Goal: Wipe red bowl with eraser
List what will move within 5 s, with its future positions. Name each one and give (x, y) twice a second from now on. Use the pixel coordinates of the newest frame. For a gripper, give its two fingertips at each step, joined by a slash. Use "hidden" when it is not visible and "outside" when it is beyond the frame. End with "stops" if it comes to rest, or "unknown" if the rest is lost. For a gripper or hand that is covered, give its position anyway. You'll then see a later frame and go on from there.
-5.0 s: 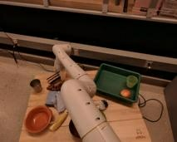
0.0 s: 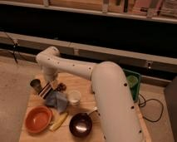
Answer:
black and white striped eraser: (46, 91) (45, 93) (45, 95) (44, 97) (43, 99) (43, 101) (42, 103) (41, 105) (41, 107) (40, 110) (40, 112)
robot's right gripper: (52, 88)/(50, 86) (49, 90)/(48, 89) (45, 92)/(44, 92) (40, 98)/(39, 98) (40, 102)/(39, 101) (40, 106)/(39, 106) (41, 108)/(40, 108) (42, 110)/(41, 109) (43, 109)/(42, 109) (45, 108)/(44, 107) (45, 106)/(44, 106)

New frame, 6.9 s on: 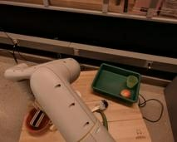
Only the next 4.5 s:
black and white striped eraser: (37, 118) (43, 117) (44, 117) hidden hidden hidden hidden hidden (43, 121) (44, 122)
red bowl: (38, 120) (38, 119) (38, 119) (39, 119) (39, 120) (40, 121) (42, 120) (42, 123) stops
robot's right gripper: (42, 112)/(42, 111) (49, 110)/(48, 110) (49, 110)/(48, 109) (48, 110)/(47, 110) (50, 111)/(50, 111) (53, 108)/(53, 108) (57, 103)/(57, 102) (51, 104)/(51, 104) (47, 109)/(47, 109) (48, 114)/(47, 113)

